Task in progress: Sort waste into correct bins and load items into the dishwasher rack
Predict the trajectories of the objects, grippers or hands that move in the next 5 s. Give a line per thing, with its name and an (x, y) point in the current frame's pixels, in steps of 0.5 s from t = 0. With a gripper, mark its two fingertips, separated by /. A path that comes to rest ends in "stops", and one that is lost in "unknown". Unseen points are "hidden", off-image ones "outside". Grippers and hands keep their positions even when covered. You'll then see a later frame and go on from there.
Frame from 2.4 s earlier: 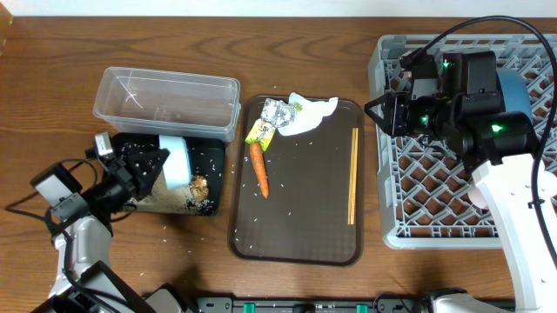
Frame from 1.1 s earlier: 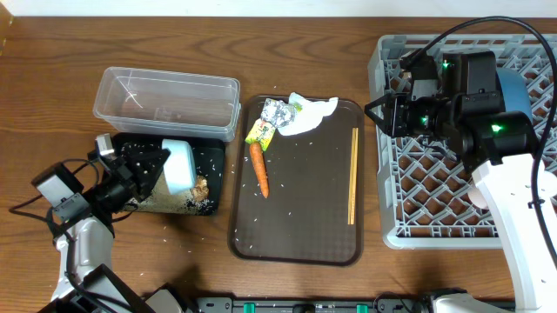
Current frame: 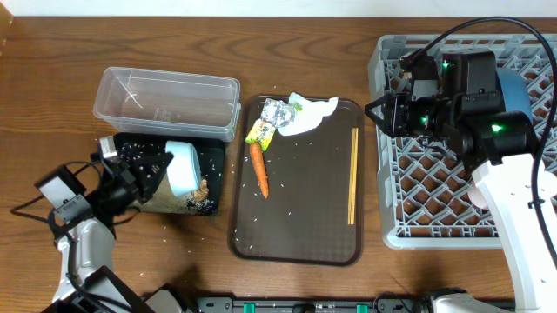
light blue bowl: (183, 168) (224, 145) (297, 170) (299, 179) (300, 188) (297, 187) (298, 181) (301, 177) (300, 175) (299, 174) hidden
robot's left gripper: (170, 154)/(170, 154) (220, 141)/(220, 141) (299, 161)/(300, 161) (311, 162)/(312, 163) (244, 139)/(255, 142) (153, 142)/(193, 137) (148, 148)/(196, 142) stops
robot's right gripper: (367, 109)/(378, 109) (346, 115)/(355, 114) (367, 107)/(376, 107) (363, 110)/(375, 111) (320, 161)/(337, 157) (311, 183)/(322, 180) (320, 173)/(320, 173) (322, 166)/(329, 164) (315, 169)/(317, 169) (322, 169)/(322, 169) (410, 90)/(410, 90)

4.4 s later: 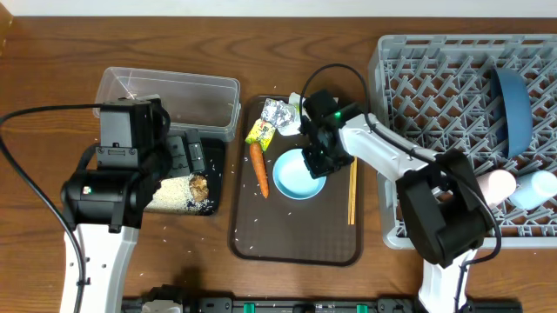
light blue bowl: (299, 174) hidden (464, 78) (465, 89) (430, 102) (413, 116) (413, 123) stops
robot's right gripper: (317, 171)/(317, 171) (384, 104)/(384, 104) (486, 79)/(486, 79) (482, 84)/(482, 84) (440, 94)/(440, 94) (409, 106)/(429, 91) (346, 98)/(383, 79) (299, 121)/(319, 112) (315, 148)/(337, 142) (333, 173)/(345, 172) (333, 172)/(343, 170)

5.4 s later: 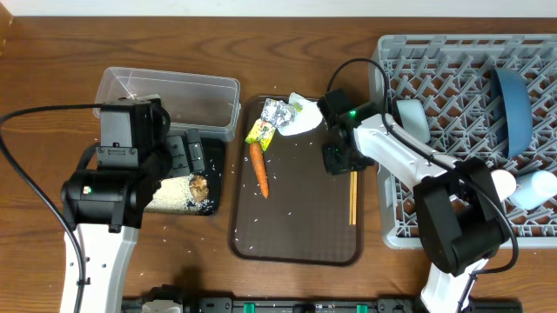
wooden chopstick: (352, 177) (352, 177) (346, 177) (346, 177) (346, 177) (346, 177) (346, 177) (340, 175) (339, 139) (411, 124) (442, 132)
robot's right gripper: (335, 168)/(346, 167) (344, 170)/(356, 170) (339, 172)/(348, 172) (337, 164)/(349, 164) (333, 172)/(342, 171) (333, 172)/(340, 171) (335, 167)/(344, 166) (338, 174)/(340, 174) (332, 150)/(332, 150) (447, 104)/(447, 104) (452, 120)/(469, 121)

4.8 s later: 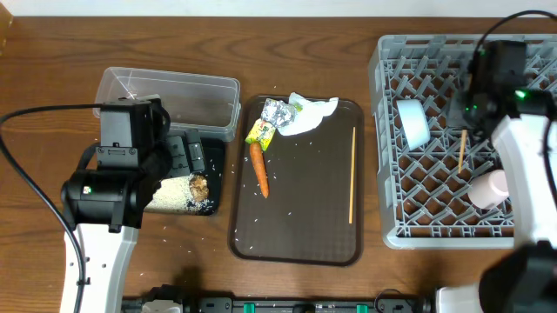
wooden chopstick: (466, 120) (431, 138) stops
wooden chopstick: (352, 176) (352, 176) (352, 176) (350, 169) (343, 151) (391, 129) (453, 113) (432, 133) stops
robot's left gripper: (148, 148)/(197, 142) (148, 148)/(196, 142) (148, 148)/(196, 142) (148, 148)/(197, 142) (148, 148)/(197, 142) (148, 148)/(197, 142) (148, 148)/(197, 142) (148, 148)/(197, 142) (152, 144)/(200, 138) (173, 117)/(220, 116) (248, 96)/(288, 109)
robot's right gripper: (464, 114)/(464, 114) (398, 107)/(416, 105) (337, 157)/(349, 157) (342, 175)/(351, 176) (342, 175)/(342, 175) (420, 90)/(420, 90) (453, 111)/(455, 111) (417, 89)/(468, 86) (431, 83)/(489, 83) stops

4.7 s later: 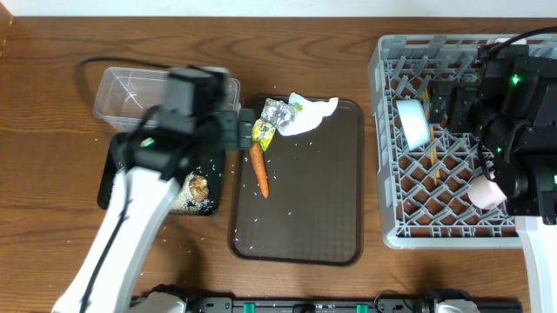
yellow and silver foil wrapper: (272, 122) hidden hidden (272, 117) (275, 119) (275, 121) (278, 121) hidden (205, 111) stops
crumpled white napkin: (306, 114) (306, 114) (306, 114) (294, 117) (292, 118) (288, 136) (290, 149) stops
robot's left gripper: (208, 112)/(253, 119) (255, 95)/(292, 108) (267, 112)/(283, 118) (275, 113)/(276, 114) (272, 109)/(275, 110) (276, 111)/(277, 112) (275, 111)/(284, 115) (245, 99)/(246, 100) (179, 86)/(208, 89) (230, 105)/(257, 116) (283, 148)/(304, 165)
robot's right gripper: (431, 84)/(488, 83) (430, 84)/(488, 84) (430, 84)/(488, 84) (429, 88)/(487, 88) (427, 104)/(483, 104) stops

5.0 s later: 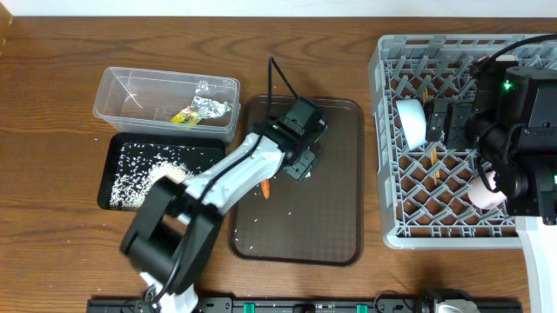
crumpled white napkin: (290, 150) hidden hidden hidden hidden (198, 109) stops
orange carrot: (262, 170) (262, 170) (262, 170) (262, 170) (262, 170) (262, 170) (264, 170) (261, 171) (207, 159) (190, 174) (187, 175)
robot's left gripper: (283, 148)/(304, 165) (292, 159)/(293, 160) (251, 101)/(252, 101) (185, 99)/(219, 104) (247, 134)/(276, 144) (256, 164)/(274, 167) (259, 160)/(272, 160) (260, 169)/(267, 168) (201, 149)/(209, 147) (177, 171)/(183, 166) (130, 161)/(163, 130)

